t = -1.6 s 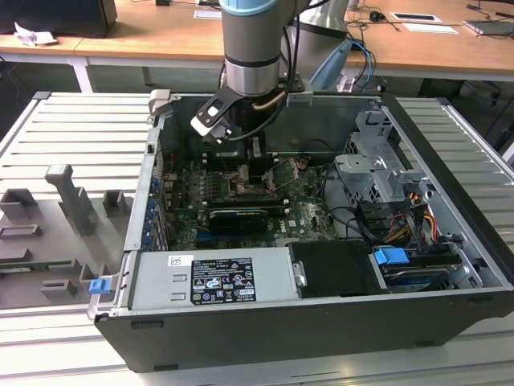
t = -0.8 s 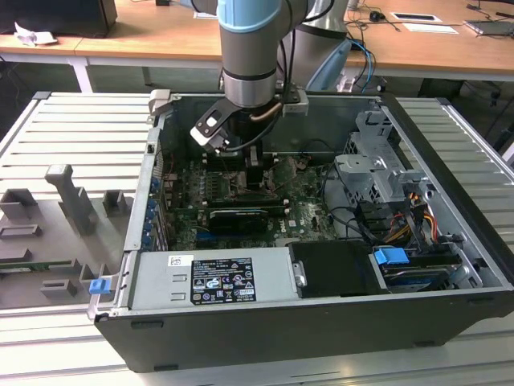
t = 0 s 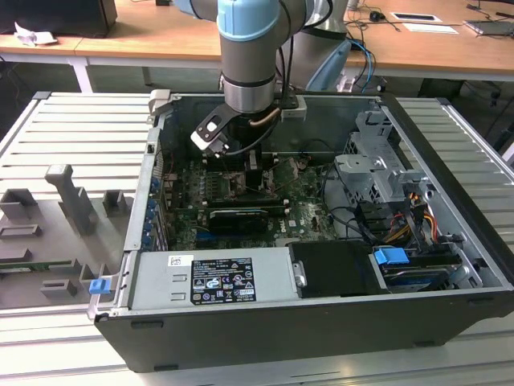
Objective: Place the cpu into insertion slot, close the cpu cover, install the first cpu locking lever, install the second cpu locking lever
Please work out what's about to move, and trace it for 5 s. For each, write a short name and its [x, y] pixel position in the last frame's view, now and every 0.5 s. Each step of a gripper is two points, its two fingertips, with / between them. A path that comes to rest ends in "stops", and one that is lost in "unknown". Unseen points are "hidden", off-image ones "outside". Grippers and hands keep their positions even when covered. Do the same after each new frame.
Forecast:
gripper: [252, 195]/[250, 179] [253, 197]/[250, 177] [252, 195]/[250, 176] [252, 194]/[250, 175] [253, 190]/[251, 171] [252, 186]/[251, 178] [252, 182]/[252, 182] [252, 181]/[252, 181] [253, 179]/[253, 179] [255, 178]/[255, 178] [255, 175]/[255, 175]

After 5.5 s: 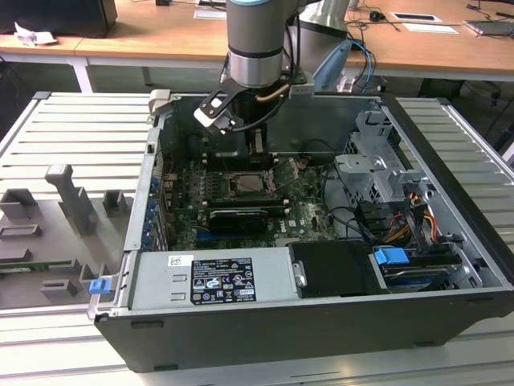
gripper: [255, 171]/[255, 171] [258, 170]/[258, 170] [262, 170]/[262, 170] [265, 169]/[265, 169] [266, 166]/[266, 166] [268, 166]/[268, 166] [272, 166]/[272, 165] [273, 166]/[273, 165] [275, 166]/[275, 165] [278, 165]/[278, 165] [283, 165]/[283, 165]

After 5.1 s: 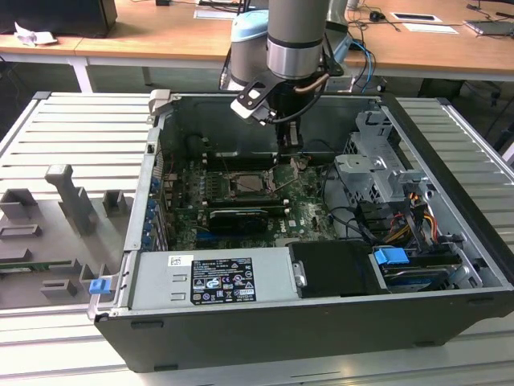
gripper: [283, 165]/[283, 165] [286, 165]/[286, 165] [290, 165]/[290, 165] [292, 165]/[292, 165] [293, 165]/[293, 165] [295, 165]/[295, 165] [299, 165]/[299, 165] [301, 165]/[301, 165] [301, 165]/[301, 165] [302, 166]/[302, 165] [305, 166]/[305, 165]

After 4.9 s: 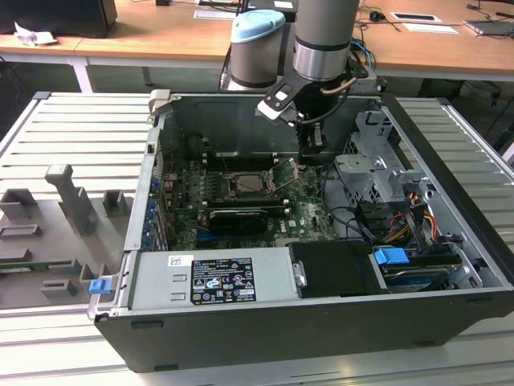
metal CPU cover frame: [284, 175] [282, 174] [281, 174] [280, 173] [278, 173] [277, 173] [274, 173] [267, 173] [259, 177] [251, 182] [251, 183]
gripper: [304, 166]/[304, 165] [307, 168]/[307, 168] [305, 173]/[305, 173] [297, 173]/[297, 173] [294, 173]/[294, 173] [292, 173]/[292, 173] [289, 173]/[288, 173] [278, 174]/[278, 174] [266, 175]/[266, 175] [263, 178]/[263, 178] [261, 179]/[260, 178]

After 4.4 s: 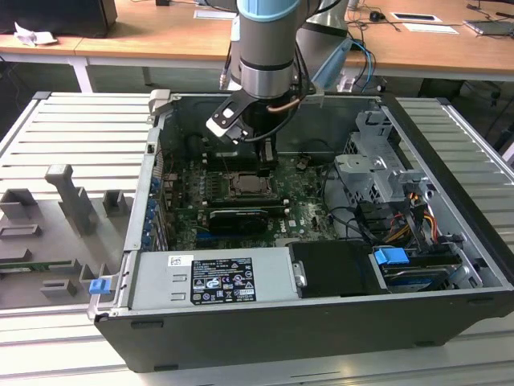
gripper: [263, 178]/[263, 177] [261, 179]/[261, 178] [258, 179]/[258, 178] [255, 179]/[255, 178] [254, 178]/[254, 178] [254, 176]/[254, 175] [255, 174]/[255, 174] [255, 172]/[255, 172] [255, 167]/[255, 166] stops

